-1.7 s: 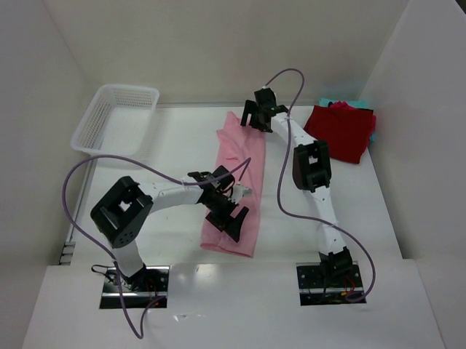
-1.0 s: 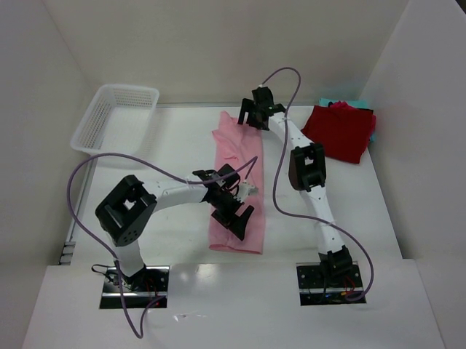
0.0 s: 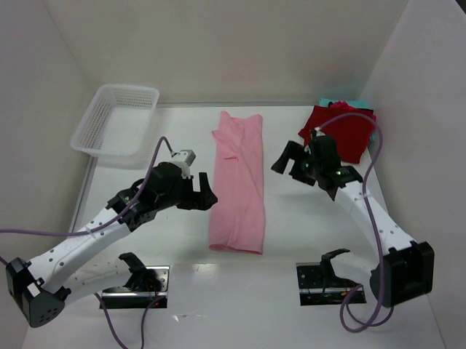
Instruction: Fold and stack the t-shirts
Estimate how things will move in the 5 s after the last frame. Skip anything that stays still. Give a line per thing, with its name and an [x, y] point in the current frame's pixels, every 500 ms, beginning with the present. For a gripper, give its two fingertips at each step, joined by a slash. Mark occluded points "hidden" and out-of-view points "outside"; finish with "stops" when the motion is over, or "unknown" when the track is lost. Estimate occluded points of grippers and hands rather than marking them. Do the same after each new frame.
robot's left gripper: [195, 196]/[217, 198] [189, 221]/[210, 218] [188, 221]/[208, 216] [211, 217]/[229, 220] [227, 229]/[243, 235] [231, 237]/[240, 240] [232, 239]/[232, 239] [229, 247]/[229, 247] [221, 245]/[234, 248] [227, 244]/[236, 247] [230, 246]/[234, 248]
robot's right gripper: [273, 167]/[293, 175] [272, 205]/[288, 217] [265, 200]/[283, 210] [258, 177]/[275, 186] [261, 172]/[278, 181] [261, 172]/[279, 181] [263, 171]/[281, 180] [263, 171]/[281, 180] [259, 167]/[271, 172] [255, 159]/[258, 161] [252, 152]/[252, 152]

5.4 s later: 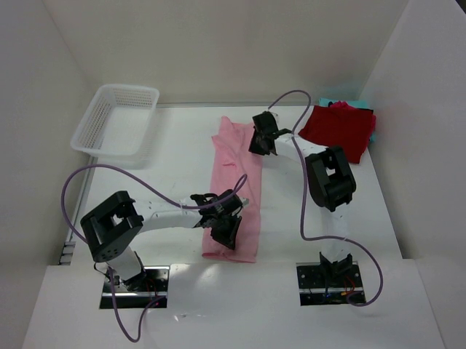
pink t-shirt: [235, 190] [235, 190] [235, 190] [236, 189] [236, 189] [236, 189] [236, 188] [237, 183] [238, 180] stops
robot's left gripper: [232, 247]/[234, 248] [232, 248]/[234, 248] [232, 249]/[234, 250] [229, 245]/[233, 246] [229, 231]/[239, 234] [233, 236]/[236, 237] [236, 244]/[238, 245] [234, 246]/[236, 247] [233, 228]/[244, 233] [226, 233]/[235, 235] [230, 237]/[230, 237]
robot's right gripper: [252, 151]/[252, 151] [252, 151]/[252, 151] [254, 142]/[254, 142] [258, 135]/[258, 135] [265, 124]/[265, 124] [260, 156]/[260, 156] [257, 156]/[257, 156] [258, 149]/[258, 149] stops

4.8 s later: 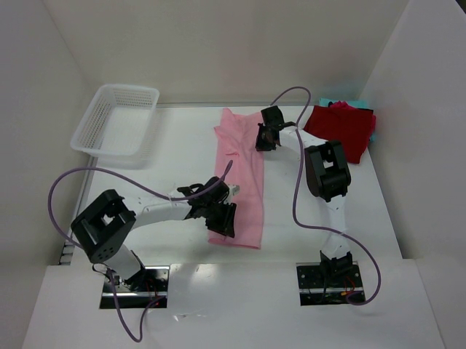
robot's left gripper: [227, 234]/[234, 236] [229, 238]/[229, 238] [227, 241]/[227, 241] [226, 241]/[226, 241] [221, 226]/[234, 228] [198, 214]/[219, 213] [201, 221]/[221, 219] [202, 229]/[220, 227] [202, 234]/[219, 232] [205, 237]/[217, 236] [207, 237]/[217, 236]
robot's right gripper: [257, 149]/[257, 149] [257, 149]/[257, 149] [257, 148]/[257, 148] [256, 147]/[256, 147] [261, 139]/[263, 140] [262, 165]/[282, 172] [248, 210]/[267, 218] [257, 232]/[269, 238] [255, 237]/[267, 244] [254, 237]/[261, 241] [251, 240]/[258, 244]

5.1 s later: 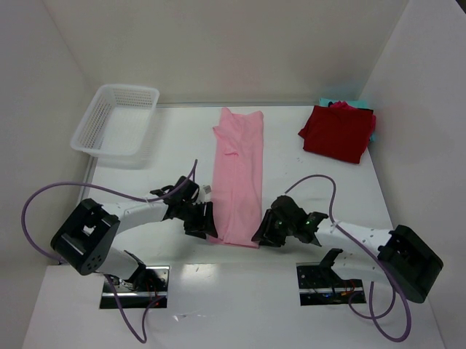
pink t-shirt: [237, 179] [237, 179] [236, 180] [234, 180] [234, 171] [236, 165] [236, 162] stops
robot's left gripper: [206, 237]/[217, 236] [210, 237]/[214, 236] [212, 240]/[212, 240] [209, 243]/[209, 243] [215, 213]/[215, 213] [216, 182]/[216, 182] [218, 171]/[218, 171] [218, 166]/[218, 166] [210, 161]/[217, 159] [208, 155]/[222, 153] [225, 169]/[227, 169]
robot's right gripper: [252, 239]/[259, 243] [253, 242]/[254, 243] [254, 241]/[254, 241] [257, 238]/[257, 238] [254, 203]/[254, 203] [254, 173]/[254, 173] [258, 163]/[258, 163] [255, 160]/[255, 160] [251, 154]/[257, 157] [260, 136]/[271, 143] [261, 150]/[261, 150]

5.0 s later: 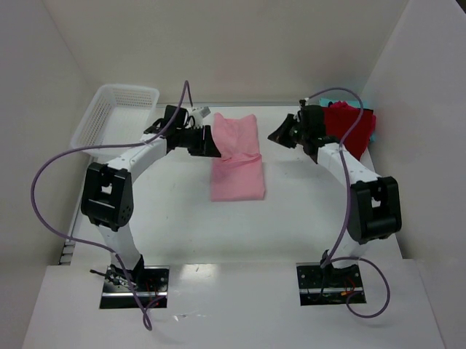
robot's left gripper: [215, 156]/[221, 156] [226, 173]/[228, 173] [226, 165]/[229, 164] [216, 157]/[223, 155] [200, 143]/[215, 142] [202, 182]/[219, 182] [196, 189]/[217, 187] [197, 197]/[217, 194] [204, 202]/[223, 199] [210, 198]/[224, 196] [212, 199]/[221, 197]
robot's right gripper: [269, 137]/[269, 137] [253, 162]/[253, 162] [250, 158]/[250, 158] [250, 157]/[250, 157] [255, 125]/[264, 127] [263, 166]/[281, 173] [257, 175]/[276, 182] [257, 183]/[276, 191] [260, 193]/[278, 200] [259, 192]/[272, 198] [258, 192]/[268, 196]

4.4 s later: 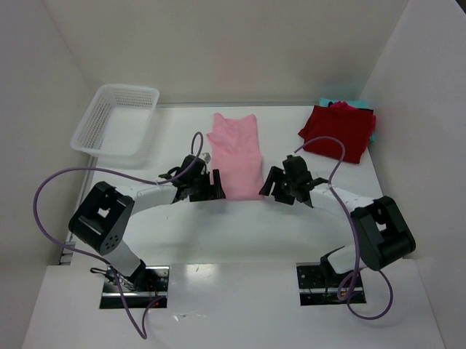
pink t-shirt: [236, 159] [236, 159] [236, 159] [235, 159] [234, 163] [230, 176] [227, 182] [226, 180] [225, 177] [224, 174] [222, 169]
robot's left gripper: [208, 198]/[225, 196] [212, 199]/[222, 197] [213, 198]/[222, 197] [218, 198]/[218, 198] [218, 199]/[218, 199] [213, 209]/[213, 209] [210, 192]/[210, 192] [203, 173]/[203, 173] [202, 167]/[202, 167] [197, 159]/[197, 159] [184, 156]/[201, 148]
robot's right gripper: [260, 192]/[275, 198] [259, 192]/[271, 196] [255, 193]/[264, 196] [259, 195]/[259, 195] [254, 191]/[254, 191] [259, 202]/[259, 202] [258, 180]/[258, 180] [250, 161]/[250, 161] [245, 151]/[245, 151] [238, 142]/[238, 142] [227, 132]/[242, 136]

